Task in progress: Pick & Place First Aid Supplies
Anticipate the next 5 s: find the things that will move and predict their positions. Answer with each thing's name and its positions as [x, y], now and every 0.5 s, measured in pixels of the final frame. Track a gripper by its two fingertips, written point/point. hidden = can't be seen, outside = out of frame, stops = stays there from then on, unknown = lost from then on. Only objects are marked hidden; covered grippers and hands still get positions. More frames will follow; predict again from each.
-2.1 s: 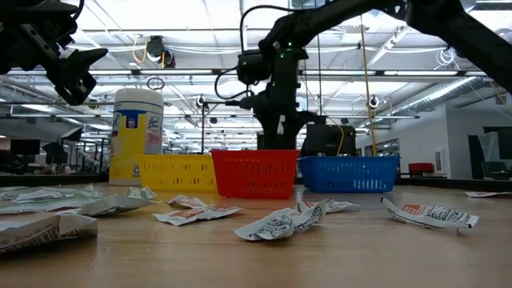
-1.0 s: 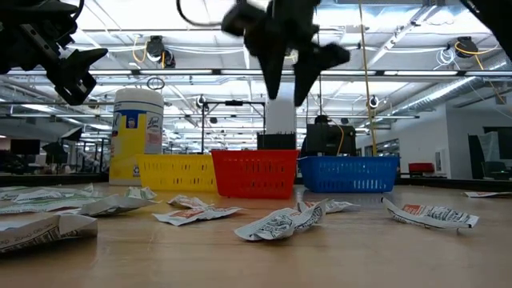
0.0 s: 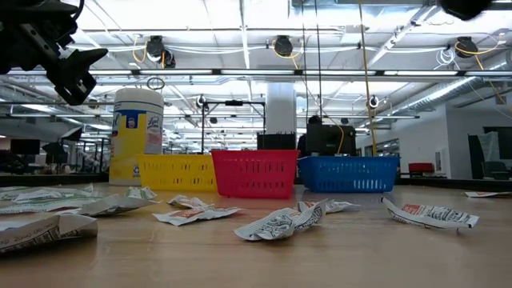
white first aid packet: hidden hidden hidden hidden hidden hidden [390, 113] [337, 129] [270, 150] [268, 175] hidden
robot's right gripper: outside outside outside outside outside outside [406, 116]/[406, 116] [307, 127]/[307, 127] [269, 147]/[269, 147] [269, 164]/[272, 165] [262, 151]/[274, 155]

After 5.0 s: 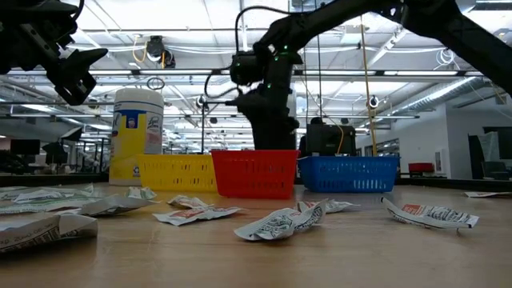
white and orange first aid packet: [490, 194] [490, 194] [490, 194] [490, 194] [490, 194] [486, 188] [469, 156] [451, 124] [383, 106] [300, 101] [255, 123]
robot's right gripper: [262, 151]/[274, 155] [281, 112]/[286, 121] [338, 117]/[336, 127] [473, 127]/[458, 134] outside/[491, 166] outside/[499, 184] [508, 186]/[508, 186] [485, 130]/[484, 130] [405, 114]/[405, 114] [313, 111]/[313, 111] [268, 131]/[268, 131]

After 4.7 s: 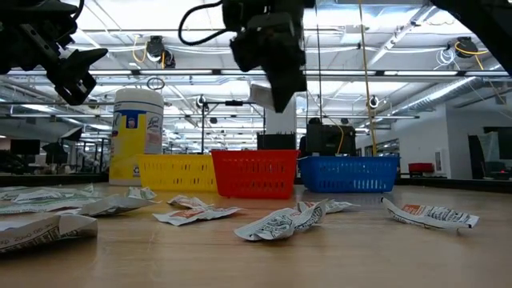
white and orange first aid packet: [267, 98] [249, 139] [259, 178] [258, 182] [257, 186] stops
robot's right gripper: [287, 111]/[287, 111] [267, 151]/[267, 151] [274, 167]/[277, 169] [272, 134]/[283, 140] [301, 129]/[318, 134] [398, 125]/[410, 131] outside outside outside outside outside

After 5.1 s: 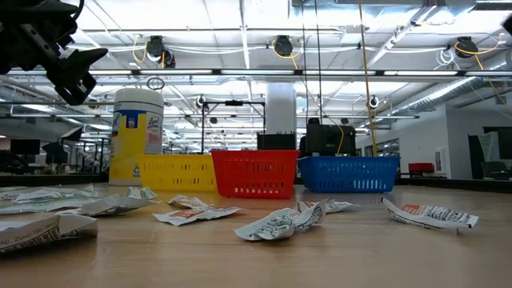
white first aid packet: hidden [486, 98] [424, 115] [346, 135] [269, 155] [253, 167] [253, 176] [253, 184] stops
robot's right gripper: outside outside [367, 117]/[367, 117] [285, 124]/[285, 124] [259, 156]/[259, 156] [252, 153]/[259, 156] [246, 130]/[266, 133] [272, 123]/[297, 125] [321, 99]/[355, 103] [395, 144]/[434, 143] [416, 228]/[456, 222]

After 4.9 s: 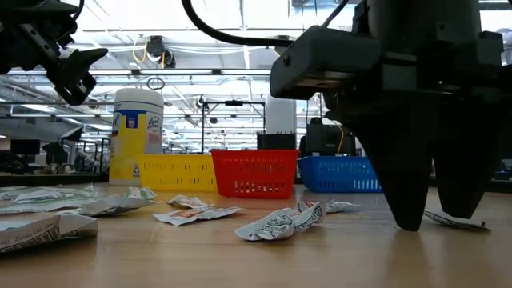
curled white and orange packet: [441, 217] [426, 200] [406, 139] [372, 93] [333, 107] [293, 120] [270, 138] [264, 159] [261, 180] [261, 185] [261, 185]
robot's right gripper: [416, 227]/[457, 220] [433, 227]/[437, 226] [407, 131]/[407, 131] [401, 85]/[401, 85] [343, 108]/[343, 108] [308, 121]/[308, 121] [281, 131]/[281, 131] [272, 164]/[272, 164] [277, 165]/[278, 165] [278, 121]/[270, 124] [279, 115]/[266, 117]

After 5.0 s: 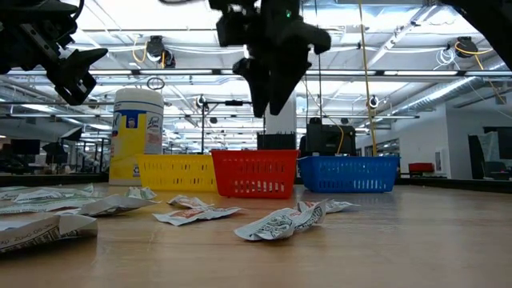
crumpled white and orange packet: [329, 206] [329, 206] [328, 206] [328, 206] [327, 206] [340, 150] [354, 94] [319, 118] [284, 143] [269, 166] [268, 178]
robot's right gripper: [279, 115]/[266, 117] [301, 91]/[274, 96] [341, 141]/[301, 141] [350, 202]/[309, 194] [330, 208]/[327, 208] [357, 136]/[357, 136] [357, 98]/[357, 98] [303, 117]/[303, 117] [282, 132]/[282, 132] [270, 173]/[270, 173] [267, 175]/[266, 175]

